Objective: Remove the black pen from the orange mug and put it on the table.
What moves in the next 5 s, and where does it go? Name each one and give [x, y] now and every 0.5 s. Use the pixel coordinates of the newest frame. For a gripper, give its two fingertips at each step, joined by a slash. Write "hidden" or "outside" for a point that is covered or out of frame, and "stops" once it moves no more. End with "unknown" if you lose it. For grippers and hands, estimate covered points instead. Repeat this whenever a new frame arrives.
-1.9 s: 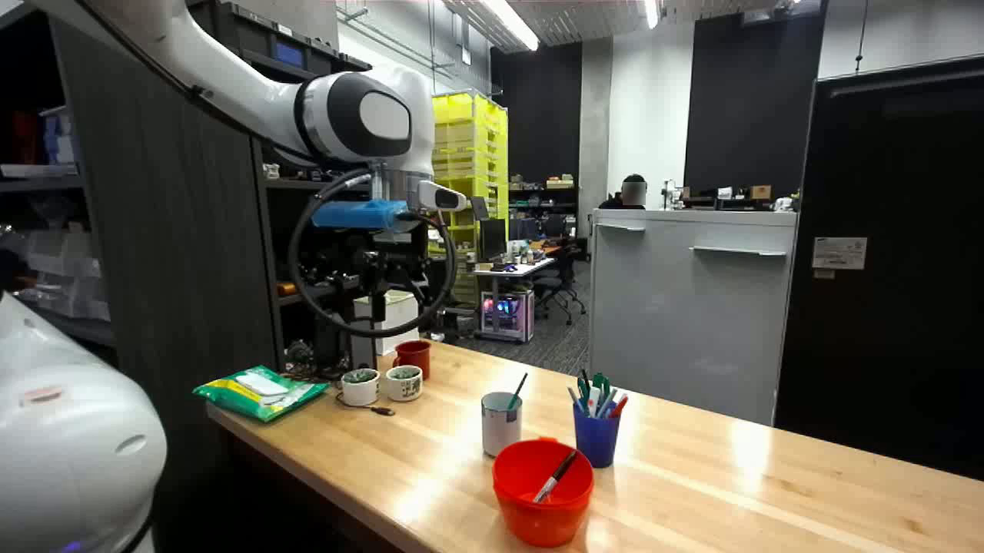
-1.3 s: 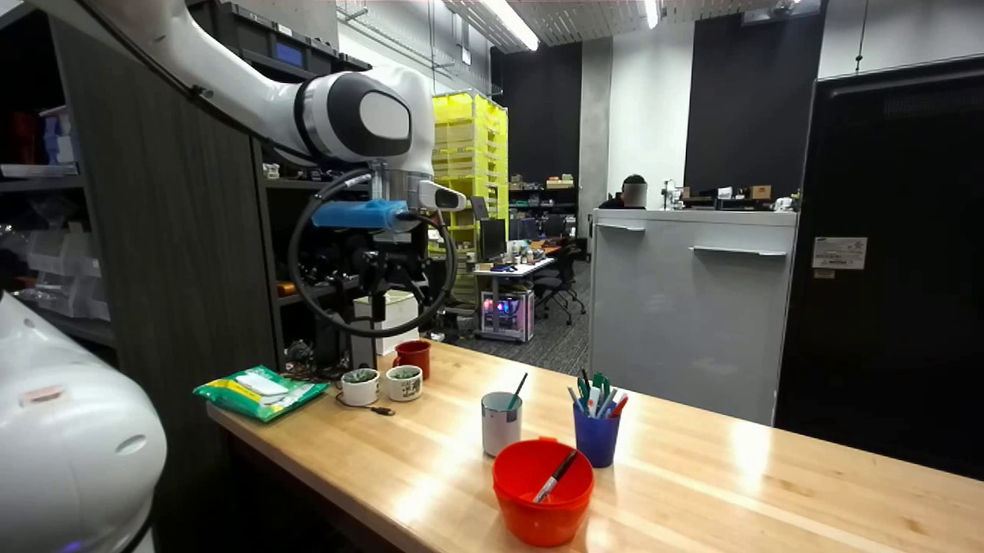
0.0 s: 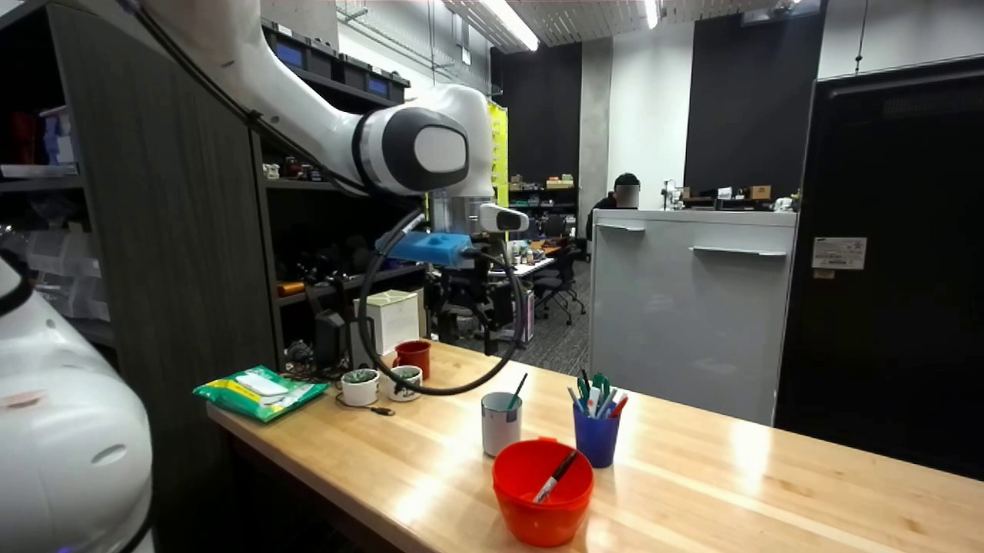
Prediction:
gripper: [488, 355]/[444, 341] [551, 387]/[505, 371] [563, 395]/[516, 378] [564, 413]/[518, 393] [566, 448]/[521, 422] [569, 476]/[525, 445] [570, 489]/[526, 455] [572, 501]/[529, 465] [577, 509]/[537, 476] [561, 498]/[548, 488] [575, 493]/[567, 488]

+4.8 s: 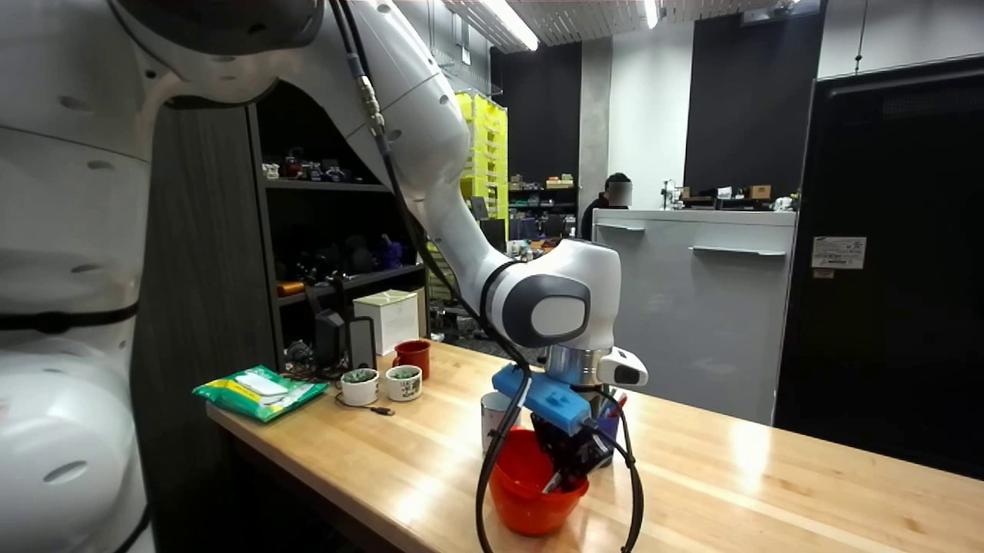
black and gray marker pen: [563, 470] [567, 469] [565, 468] [543, 461] [515, 436] [485, 402] [464, 387] [460, 384] [461, 384] [461, 379] [456, 366]
gripper: [565, 494]/[558, 488] [582, 491]/[575, 487] [577, 484]/[570, 480] [566, 464]/[559, 460] [542, 433]/[535, 430] [510, 399]/[504, 397] [486, 383]/[479, 381] [483, 382]/[476, 381] [483, 382]/[476, 381] [485, 377]/[478, 376] [475, 365]/[468, 364]

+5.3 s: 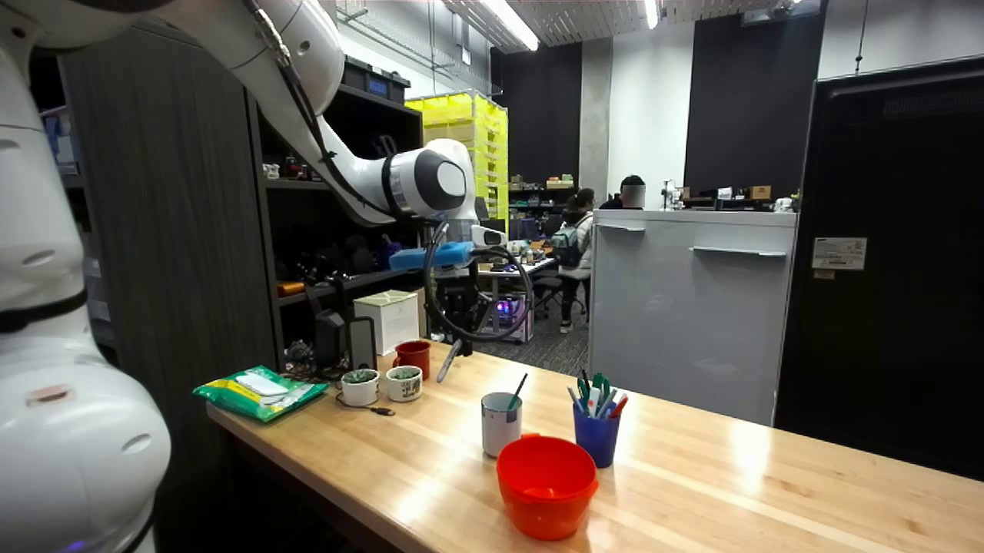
black and gray marker pen: [452, 358] [446, 347] [446, 344] [447, 344] [447, 347] [448, 356] [452, 368] [456, 383] [458, 396] [458, 402] [457, 408]
gripper: [468, 357]/[461, 357] [458, 348]/[452, 347] [457, 345]/[451, 345] [458, 345]/[452, 345] [458, 347]/[452, 347] [459, 356]/[452, 356] [461, 368]/[455, 367] [466, 380]/[460, 379] [467, 395]/[461, 394] [466, 407]/[460, 406] [467, 409]/[461, 408]

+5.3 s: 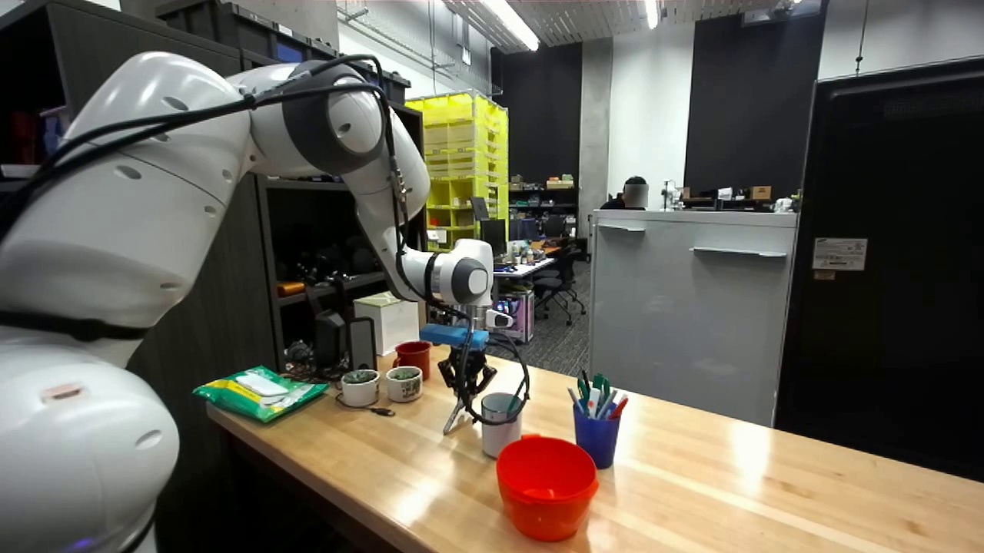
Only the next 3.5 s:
gripper: [467, 409]/[461, 408] [471, 410]/[458, 407] [478, 404]/[447, 398] [477, 382]/[442, 377] [469, 356]/[437, 351] [445, 347]/[414, 342] [453, 334]/[414, 332] [474, 308]/[428, 304]

